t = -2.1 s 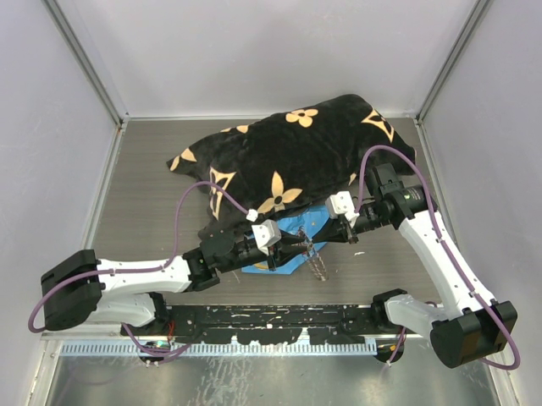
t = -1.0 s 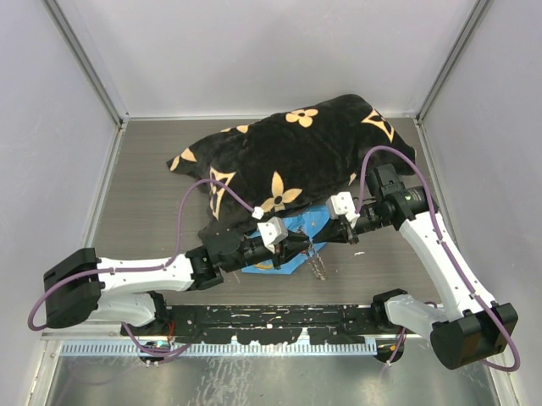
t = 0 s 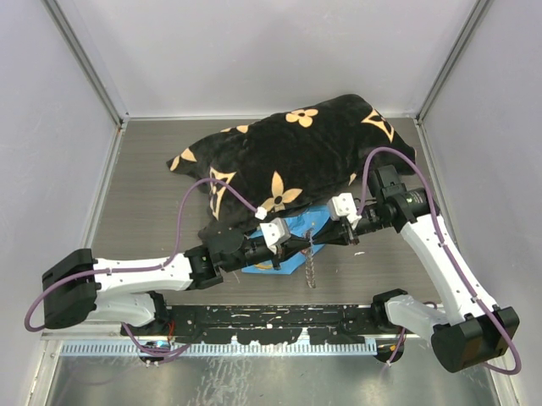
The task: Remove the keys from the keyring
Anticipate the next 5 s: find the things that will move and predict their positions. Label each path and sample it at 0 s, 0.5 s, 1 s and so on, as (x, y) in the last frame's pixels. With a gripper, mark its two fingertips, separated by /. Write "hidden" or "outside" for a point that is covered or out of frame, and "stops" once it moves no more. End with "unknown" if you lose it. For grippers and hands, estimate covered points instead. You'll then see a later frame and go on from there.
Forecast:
robot's left gripper: (310, 242)/(311, 243) (303, 242)/(303, 243) (307, 235)/(307, 236) (307, 234)/(307, 235) (308, 235)/(309, 236) (307, 234)/(309, 238) (287, 235)/(292, 246) (298, 238)/(303, 251) (309, 240)/(313, 252) (313, 243)/(316, 251) (316, 242)/(318, 248)
robot's right gripper: (313, 242)/(312, 239) (316, 248)/(311, 226) (313, 239)/(309, 226) (311, 234)/(310, 229) (311, 234)/(310, 231) (311, 233)/(311, 233) (316, 237)/(316, 237) (319, 243)/(319, 243) stops

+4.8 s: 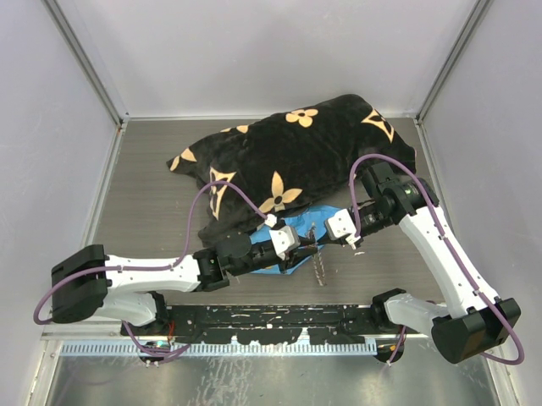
robot's left gripper: (315, 243)/(318, 250) (317, 245)/(317, 246) (314, 245)/(315, 246) (310, 244)/(310, 245) (311, 240)/(311, 241) (311, 240)/(311, 241) (310, 238)/(311, 241) (289, 234)/(295, 248) (293, 242)/(298, 253) (300, 246)/(305, 258) (301, 248)/(308, 260)
robot's right gripper: (317, 243)/(317, 243) (317, 244)/(317, 244) (319, 247)/(315, 237) (315, 245)/(312, 231) (313, 240)/(312, 234) stops

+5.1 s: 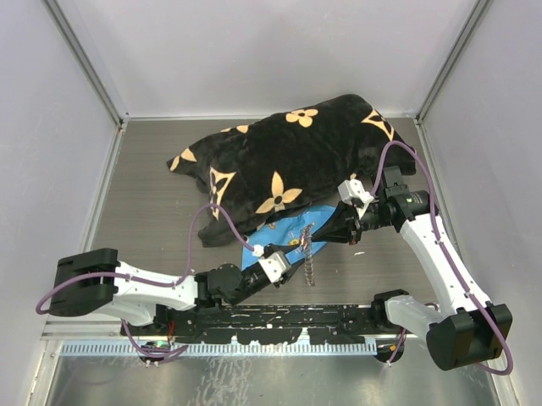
metal keyring with keys and small rings: (307, 253) (309, 254) (308, 253) (306, 253) (307, 255) (307, 260) stops
robot's left gripper: (300, 246)/(307, 257) (306, 242)/(312, 249) (306, 241)/(309, 245) (306, 242)/(307, 243) (300, 241)/(301, 242) (298, 246)/(299, 247) (296, 254)/(297, 255) stops
robot's right gripper: (311, 237)/(311, 237) (311, 237)/(311, 237) (311, 237)/(311, 237) (311, 237)/(311, 237) (311, 239)/(311, 239) (310, 246)/(310, 246) (310, 252)/(310, 252) (310, 253)/(310, 253) (310, 252)/(310, 252) (309, 248)/(309, 248) (308, 246)/(308, 246)

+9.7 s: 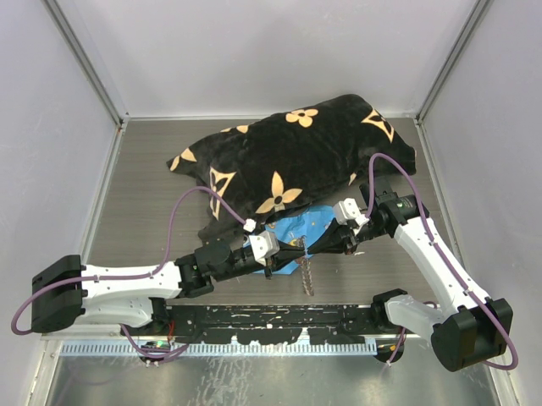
metal keyring with keys and small rings: (305, 265) (300, 265) (296, 262) (297, 262) (299, 264) (300, 264) (301, 265) (302, 262) (305, 257) (308, 254) (310, 251)
robot's left gripper: (304, 250)/(305, 252) (303, 251)/(303, 252) (295, 243)/(295, 244) (296, 243)/(297, 244) (299, 246)/(299, 246) (301, 245)/(301, 245) (302, 244)/(303, 244) (296, 240)/(300, 248) (282, 239)/(293, 256) (283, 243)/(292, 253) (285, 237)/(291, 244)
robot's right gripper: (308, 250)/(308, 250) (309, 253)/(307, 248) (312, 250)/(308, 234) (308, 245)/(304, 232) (304, 247)/(301, 235) (302, 248)/(300, 241) (301, 246)/(301, 246) (303, 247)/(303, 247) (308, 242)/(308, 242) (311, 239)/(311, 239) (313, 236)/(313, 236)

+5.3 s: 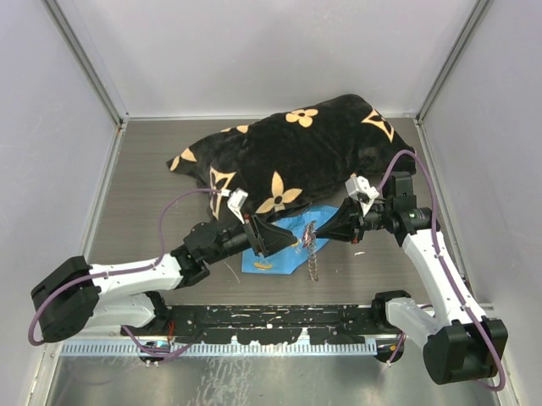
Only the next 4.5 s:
robot's left gripper: (292, 233)/(296, 237) (300, 231)/(303, 235) (300, 240)/(305, 249) (299, 236)/(304, 245) (301, 235)/(306, 244) (304, 232)/(308, 240) (306, 230)/(310, 237) (306, 231)/(310, 238) (307, 234)/(309, 236) (307, 237)/(308, 238)

